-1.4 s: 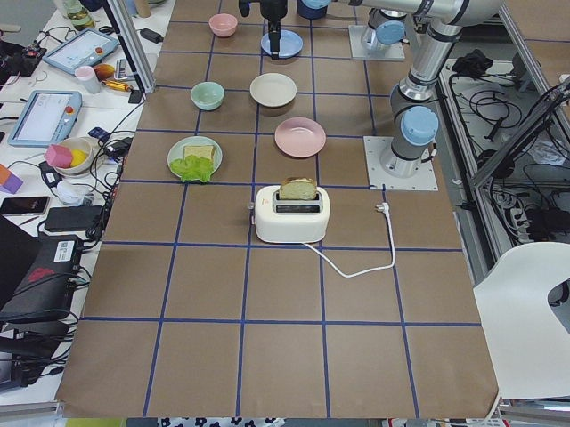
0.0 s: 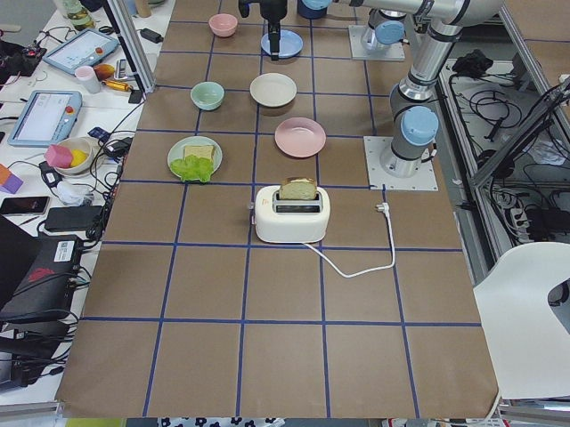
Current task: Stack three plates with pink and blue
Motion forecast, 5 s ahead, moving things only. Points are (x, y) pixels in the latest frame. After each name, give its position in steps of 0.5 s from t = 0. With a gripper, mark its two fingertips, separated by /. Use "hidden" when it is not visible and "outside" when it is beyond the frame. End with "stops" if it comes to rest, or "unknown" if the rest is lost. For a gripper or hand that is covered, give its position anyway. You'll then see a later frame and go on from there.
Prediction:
pink plate: (300, 137) (300, 137) (300, 137) (300, 137) (300, 137) (300, 137) (300, 137) (300, 137) (299, 137) (295, 136) (285, 130)
blue plate: (281, 44) (281, 44) (281, 44) (281, 44) (281, 44) (281, 44) (281, 44) (281, 44) (281, 43) (279, 40) (274, 31)
right gripper: (275, 60)/(275, 56) (275, 60)/(275, 57) (275, 61)/(275, 57) (274, 61)/(274, 58) (280, 78)/(279, 74) (285, 95)/(284, 91) (291, 111)/(290, 107) (300, 120)/(300, 116) (305, 125)/(305, 122) (296, 120)/(296, 117) (284, 111)/(284, 108)

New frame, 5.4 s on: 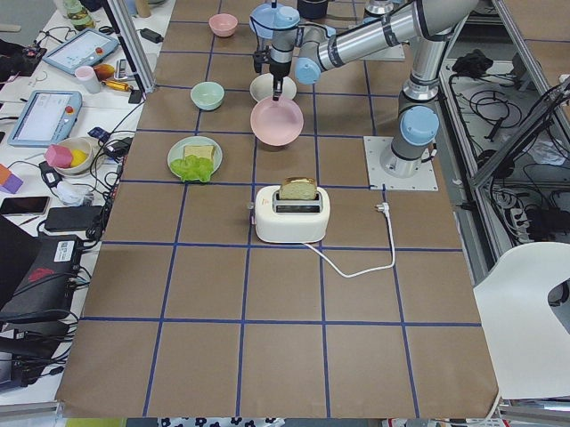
pink plate: (277, 121) (274, 94) (273, 84) (273, 85) stops
blue plate: (270, 20) (267, 18) (266, 17) (266, 20) (266, 25) (267, 36) (268, 60) (270, 77) (271, 83) stops
right gripper: (276, 101)/(276, 98) (275, 75)/(275, 73) (274, 66)/(274, 64) (272, 64)/(272, 62) (269, 60)/(269, 57) (268, 57)/(268, 54) (272, 59)/(272, 56) stops
left gripper: (273, 7)/(273, 4) (270, 5)/(270, 2) (268, 4)/(268, 1) (268, 6)/(268, 4) (268, 11)/(268, 9) (268, 22)/(268, 19) (270, 45)/(270, 42) (271, 60)/(271, 58) (270, 63)/(270, 59) (270, 64)/(270, 61) outside

